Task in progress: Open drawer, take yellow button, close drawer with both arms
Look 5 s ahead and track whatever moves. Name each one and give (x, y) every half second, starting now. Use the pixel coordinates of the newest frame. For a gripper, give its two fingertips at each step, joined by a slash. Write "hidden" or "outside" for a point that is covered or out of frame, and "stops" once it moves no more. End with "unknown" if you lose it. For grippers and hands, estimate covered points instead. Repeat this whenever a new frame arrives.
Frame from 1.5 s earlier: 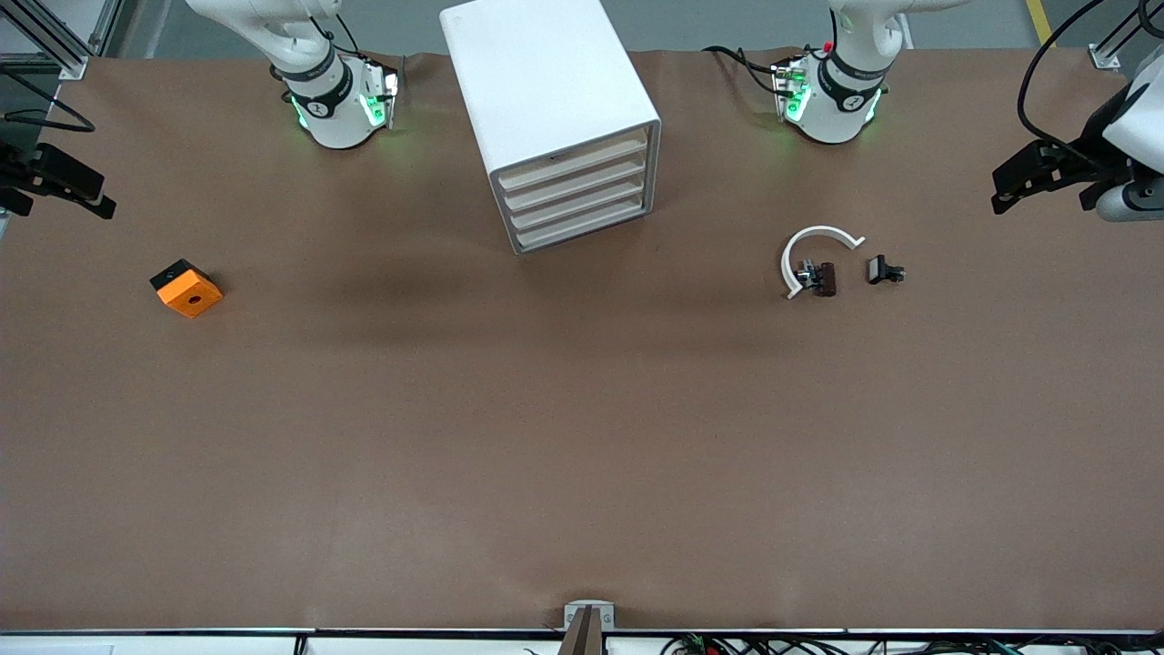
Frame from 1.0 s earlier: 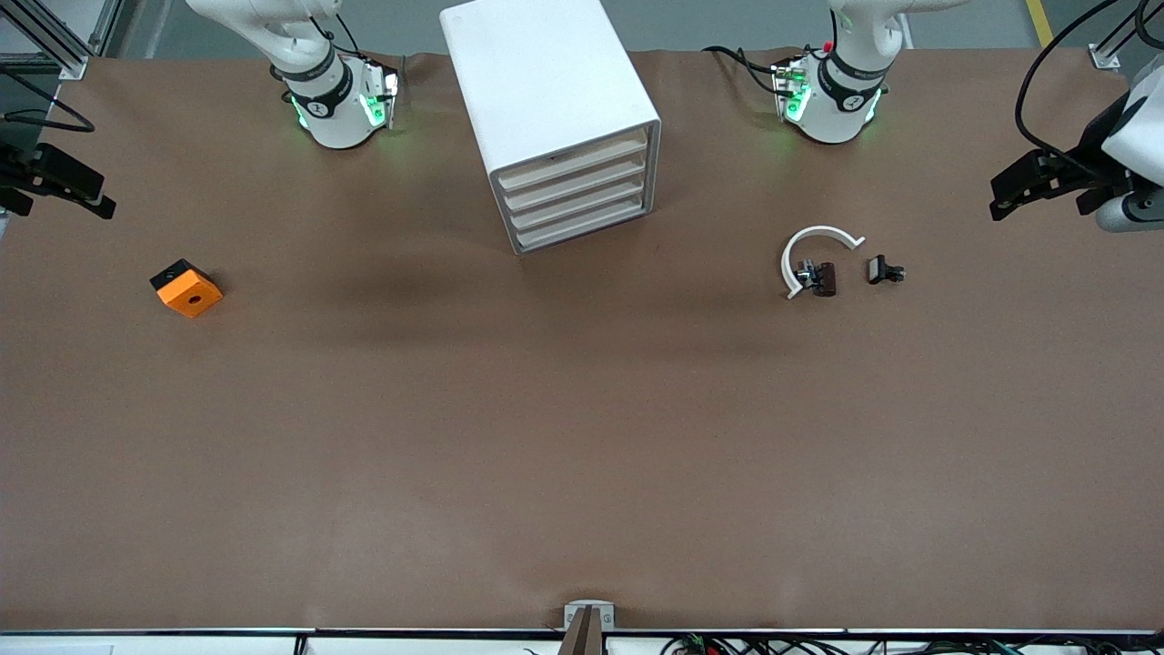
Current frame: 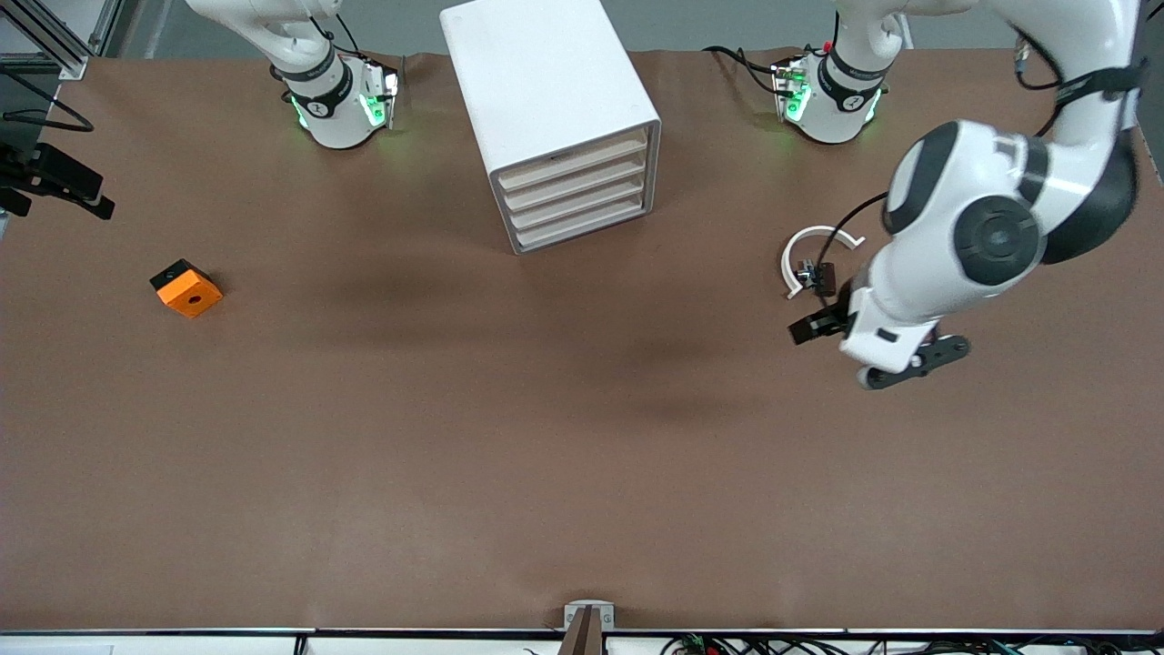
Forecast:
white drawer: (571, 155) (571, 155) (571, 155) (571, 155) (571, 155) (571, 155) (571, 155) (573, 158) (579, 169) (585, 181) (589, 189)
robot's left gripper: (803, 334)/(860, 312) (699, 338)/(740, 304) (621, 290)/(635, 242) (608, 238)/(618, 190) (602, 215)/(607, 170) (595, 191)/(597, 160) (586, 176)/(586, 154) (584, 162)/(583, 155) (596, 187)/(595, 180) (611, 225)/(610, 218) (618, 253)/(616, 226)
robot's right gripper: (31, 210)/(109, 213) (32, 210)/(109, 213) (47, 211)/(124, 212) (104, 221)/(180, 215) (185, 237)/(256, 227) (265, 218)/(329, 220) (311, 204)/(374, 214) (353, 191)/(414, 207) (369, 190)/(428, 211) (444, 186)/(496, 221) (523, 174)/(570, 210)

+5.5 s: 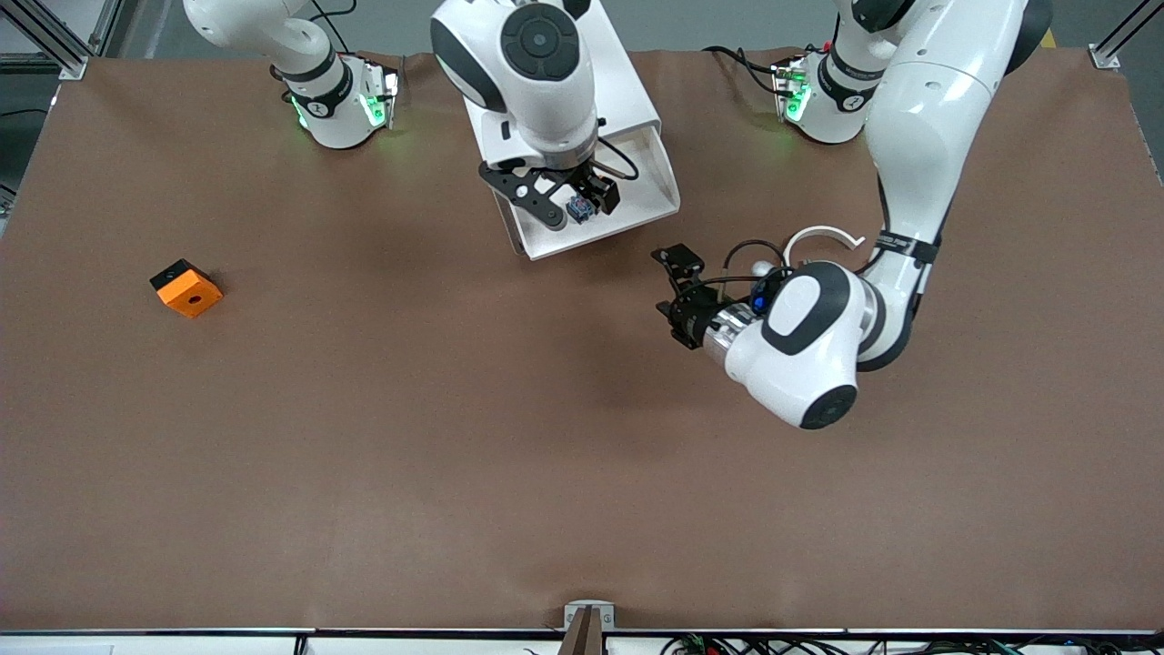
white drawer: (589, 189) (589, 189) (589, 189) (589, 189) (589, 189) (589, 189) (589, 189) (585, 182) (581, 174) (576, 163) (572, 155)
yellow button with black body: (591, 198) (591, 198) (591, 198) (591, 198) (591, 198) (589, 198) hidden hidden hidden (196, 277) (201, 314)
robot's left gripper: (660, 301)/(656, 253) (740, 354)/(746, 301) (778, 382)/(788, 328) (800, 385)/(823, 331) (787, 374)/(833, 335) (721, 355)/(776, 332) (659, 320)/(712, 306) (616, 266)/(668, 255) (587, 223)/(638, 214) (574, 194)/(624, 185) (571, 183)/(620, 175)
robot's right gripper: (550, 174)/(597, 207) (550, 174)/(595, 206) (555, 182)/(594, 219) (557, 187)/(596, 223) (573, 192)/(594, 211) (574, 197)/(592, 212) (515, 198)/(537, 212) (369, 198)/(397, 204) (237, 233)/(266, 235) (178, 294)/(204, 295) (184, 324)/(207, 327)

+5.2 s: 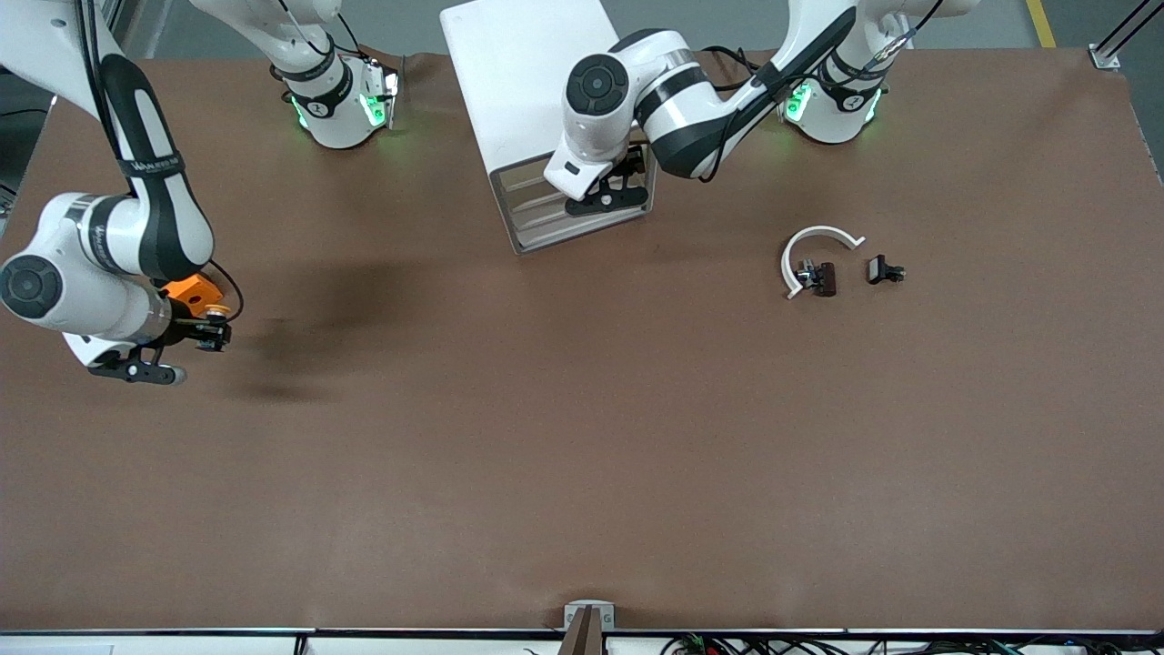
yellow button with black body: (215, 327) (239, 335) (251, 338) stops
robot's left gripper: (572, 185)/(621, 176) (645, 284)/(695, 263) (812, 362)/(863, 339) (941, 363)/(1002, 339) (998, 336)/(1072, 317) (987, 256)/(1061, 239) (962, 210)/(1036, 196) (984, 199)/(1061, 192) (977, 202)/(1053, 195) (977, 204)/(1053, 197) (983, 210)/(1059, 202)
robot's right gripper: (201, 333)/(223, 336) (229, 341)/(249, 344) (237, 343)/(260, 346) (216, 334)/(262, 342) (185, 313)/(241, 318) (131, 247)/(198, 253) (70, 205)/(146, 213) (36, 193)/(112, 198) (42, 190)/(117, 194) (32, 180)/(108, 183) (32, 180)/(109, 183)

